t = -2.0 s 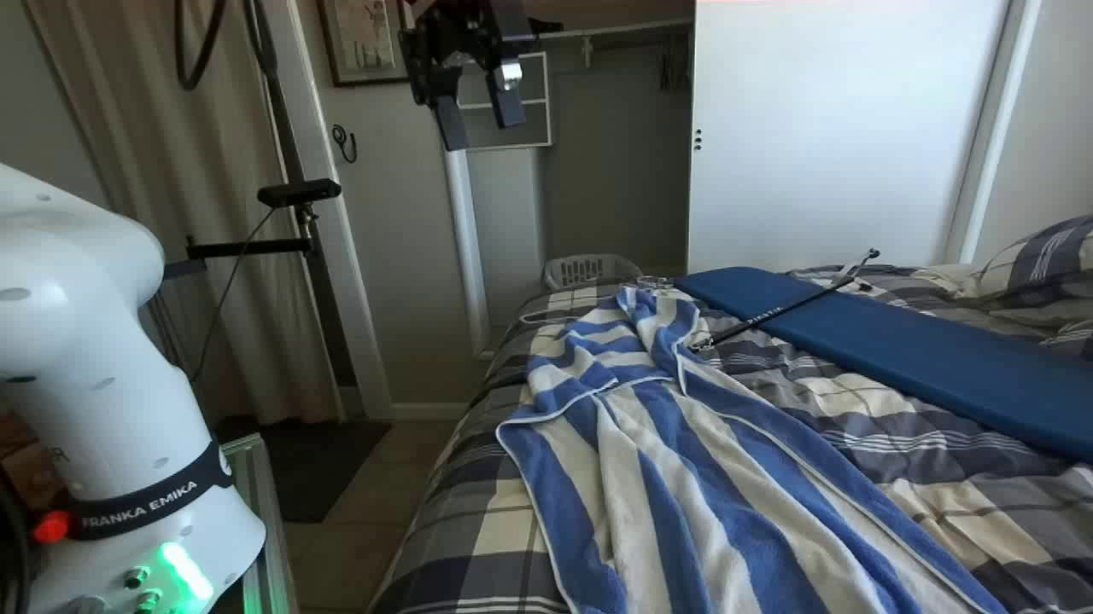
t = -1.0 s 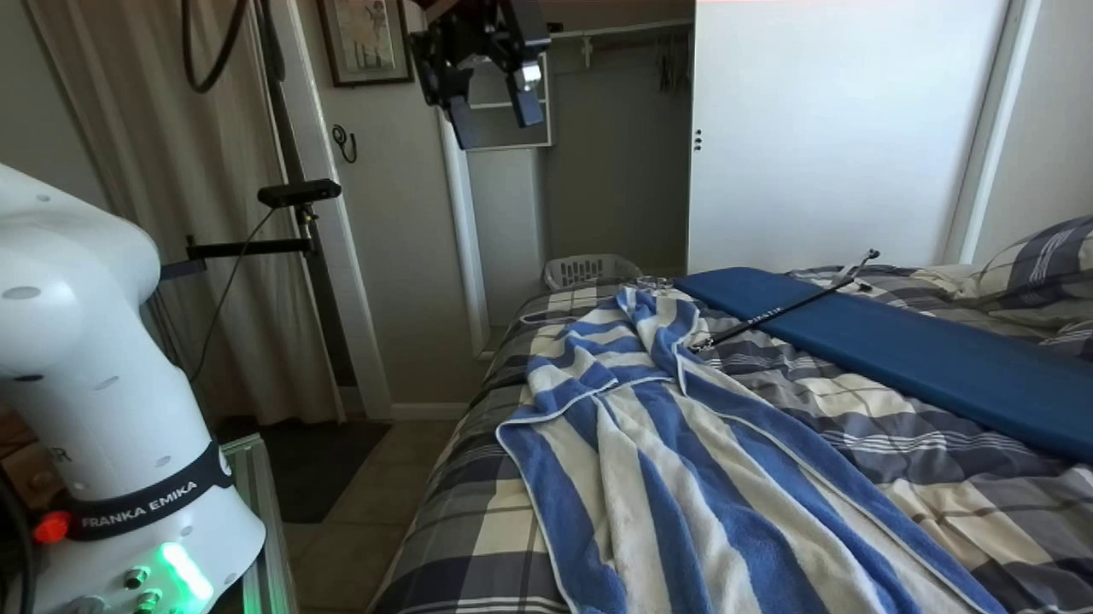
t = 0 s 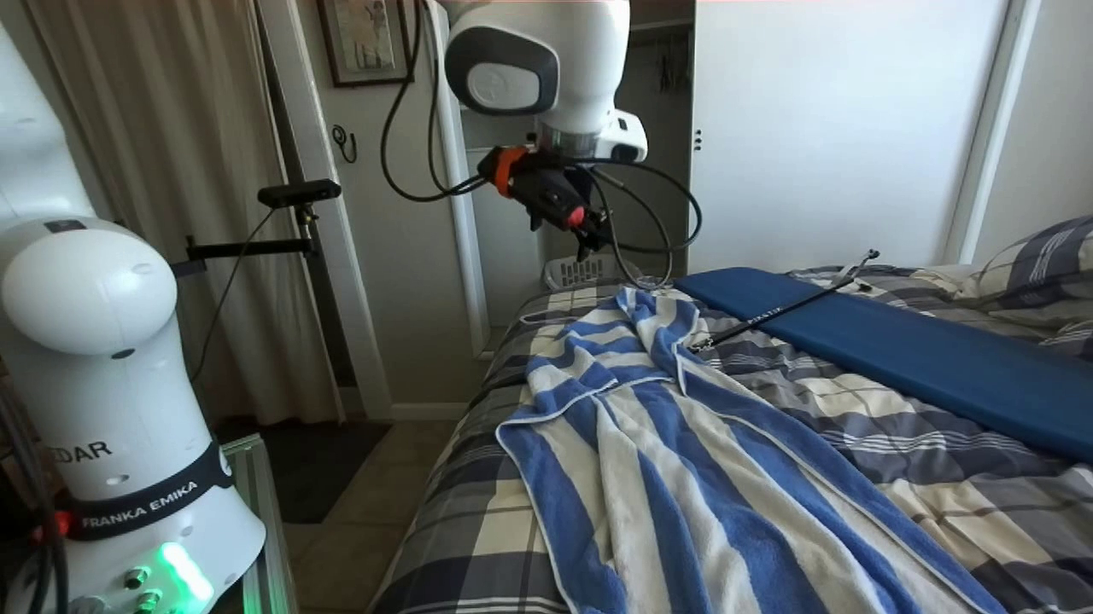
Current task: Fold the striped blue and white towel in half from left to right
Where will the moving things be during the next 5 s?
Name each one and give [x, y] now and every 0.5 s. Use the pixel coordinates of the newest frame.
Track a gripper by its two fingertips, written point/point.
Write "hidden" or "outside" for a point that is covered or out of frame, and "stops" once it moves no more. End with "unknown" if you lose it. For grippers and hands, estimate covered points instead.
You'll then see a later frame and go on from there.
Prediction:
gripper: [582, 259]/[540, 231] [579, 303]/[546, 265] [582, 300]/[548, 262] [582, 304]/[560, 264] [610, 339]/[598, 302] [630, 364]/[619, 327] [646, 383]/[634, 348] [651, 386]/[639, 353] [644, 378]/[638, 360] [643, 366]/[642, 365] [675, 343]/[675, 341]

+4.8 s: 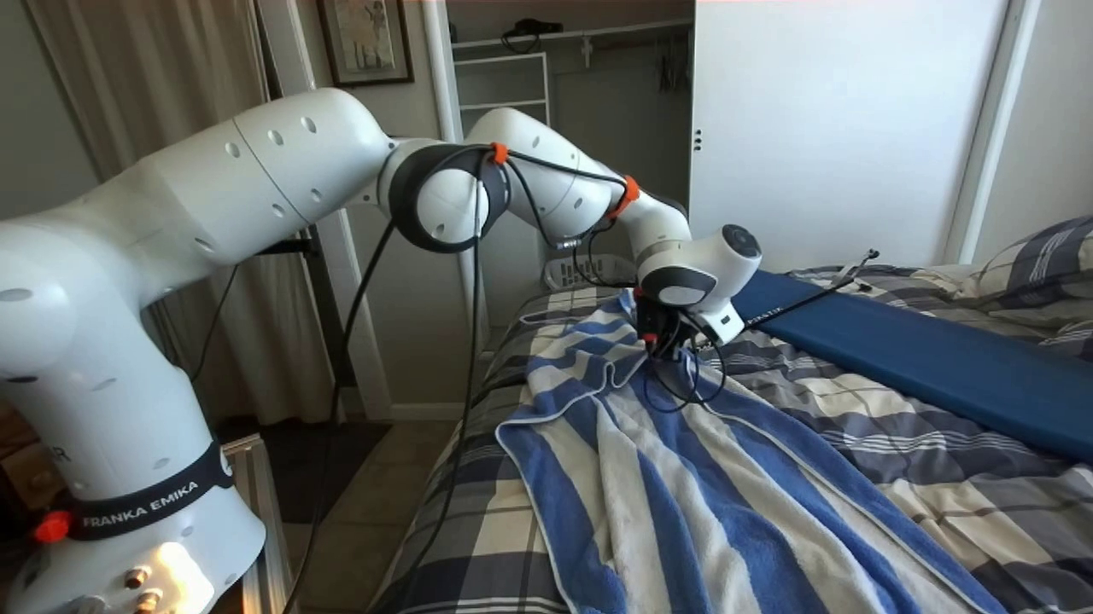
blue and white striped towel: [699, 476] [700, 474] [702, 478] [705, 483] [707, 490] [707, 492] [708, 494] [713, 503] [716, 512] stops
gripper: [656, 359]/[656, 357] [694, 318]/[694, 316] [721, 297]/[721, 295] [724, 323]/[725, 321] [680, 389]/[682, 387] [667, 391]/[669, 389] [677, 421]/[680, 419] [660, 557]/[664, 554] outside [683, 596]/[721, 563] [697, 478]/[732, 417]

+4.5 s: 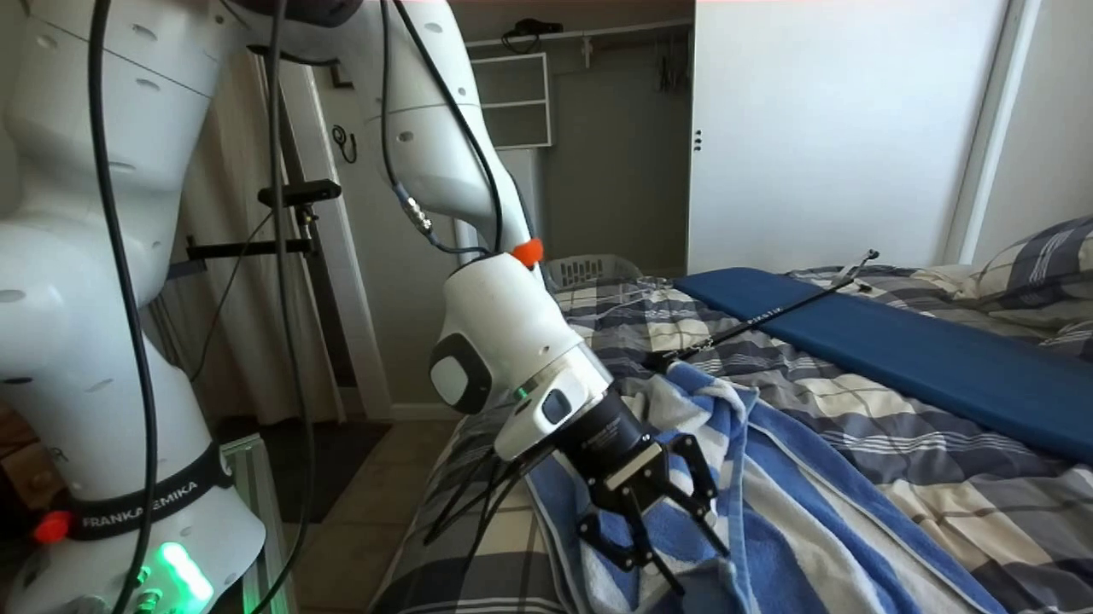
gripper: [685, 586]/[723, 551] [698, 473]/[731, 412] [703, 420]/[711, 364] [722, 443]/[719, 386] [729, 439]/[725, 381] [730, 436]/[721, 379] [765, 438]/[731, 386] [762, 437]/[717, 399] [777, 452]/[730, 412] [778, 467]/[736, 425] [754, 462]/[733, 441]

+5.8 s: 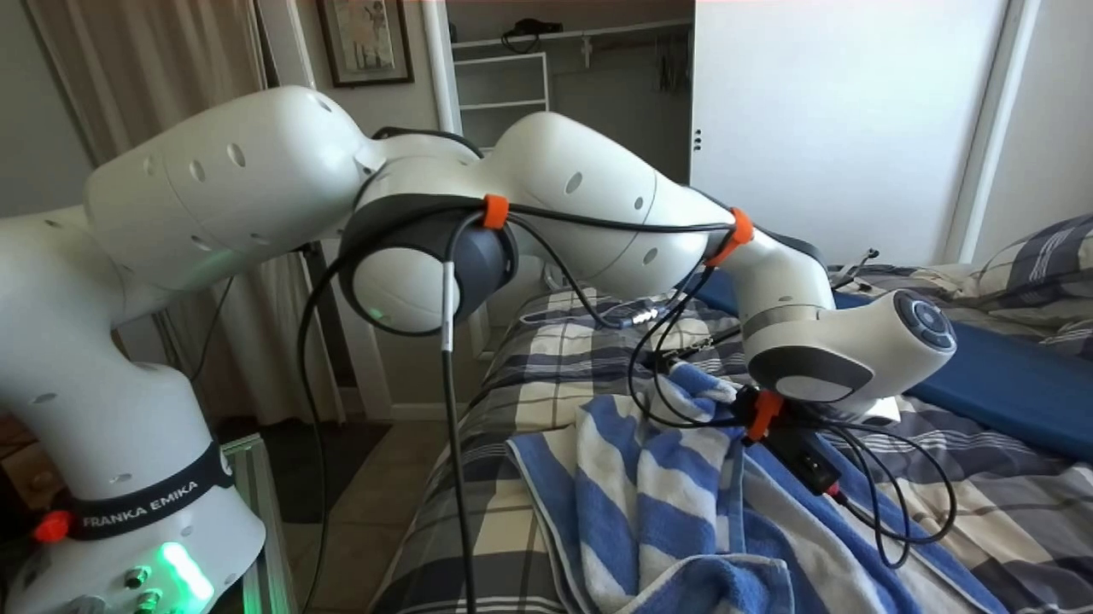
gripper: [748, 448]/[747, 447] [742, 451]/[735, 444] [741, 458]/[734, 450] [753, 450]/[752, 448] [875, 448]/[873, 446] [961, 541]/[959, 538] [959, 592]/[957, 588] outside outside outside outside

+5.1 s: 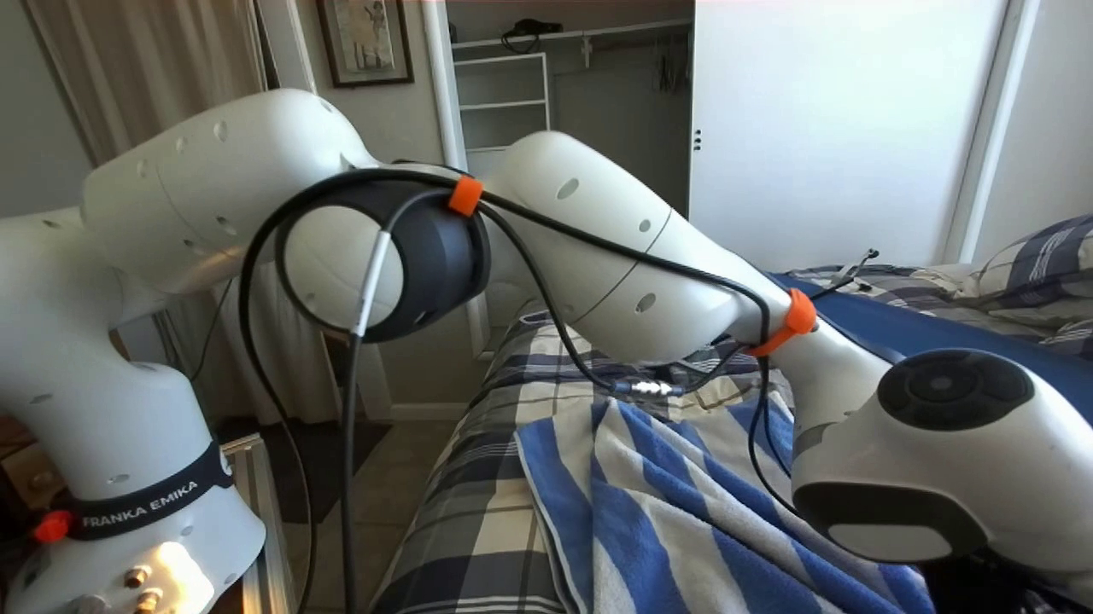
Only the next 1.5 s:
gripper: outside outside/[1011, 559] outside/[933, 562] [849, 505]/[774, 468]

